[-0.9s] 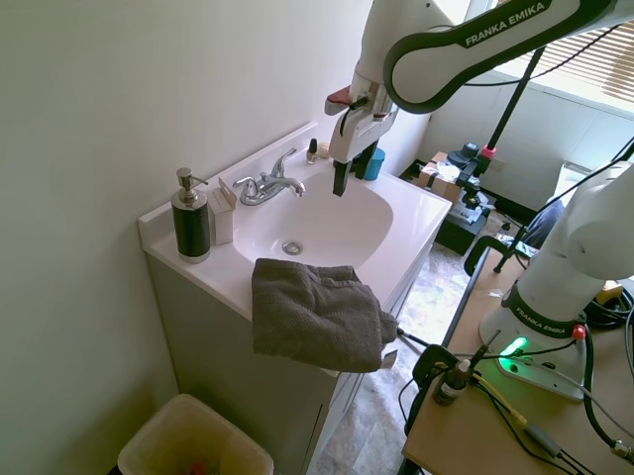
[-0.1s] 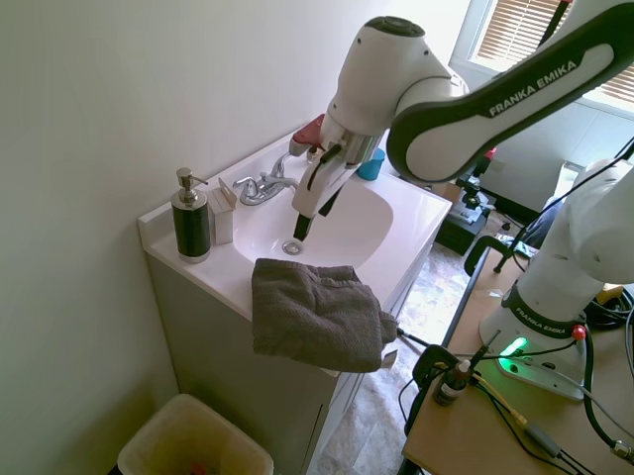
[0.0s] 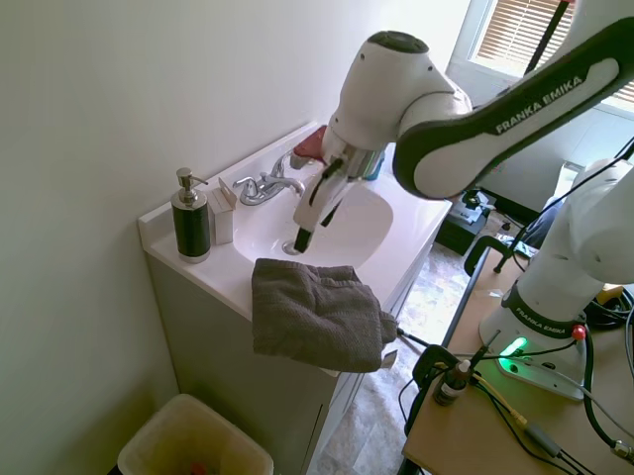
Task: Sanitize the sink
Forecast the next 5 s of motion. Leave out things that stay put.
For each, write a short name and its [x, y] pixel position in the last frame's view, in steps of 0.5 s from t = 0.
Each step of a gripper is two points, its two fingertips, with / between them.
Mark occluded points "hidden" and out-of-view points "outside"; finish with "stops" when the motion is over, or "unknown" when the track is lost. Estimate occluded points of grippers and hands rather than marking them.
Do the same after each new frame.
dark gray towel: [319, 315] [319, 315] [319, 314] [322, 310] [319, 290] [319, 275] [328, 266] [340, 253] [339, 233] [335, 219] [324, 227]
gripper: [324, 217]/[302, 241] [323, 275]/[302, 306] [324, 293]/[305, 325] [324, 294]/[306, 321] [313, 274]/[300, 283] [306, 275]/[300, 277] [326, 270]/[321, 273] [338, 252]/[334, 256] [339, 233]/[336, 237] [331, 220]/[329, 225] [327, 229]/[324, 233]

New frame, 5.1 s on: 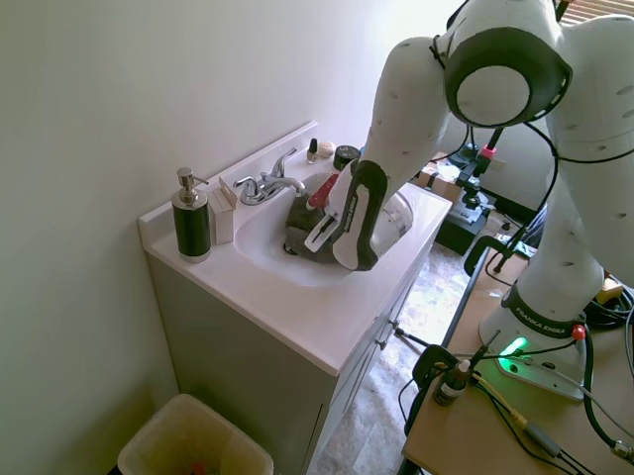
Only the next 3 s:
dark gray towel: [323, 229] [315, 243] [306, 257] [298, 261] [290, 259] [293, 266] [320, 288]
gripper: [327, 231]/[323, 235] [318, 248]/[314, 252] [307, 264]/[303, 267] [295, 270]/[290, 272] [282, 270]/[276, 271] [279, 266]/[273, 265] [313, 275]/[309, 277]

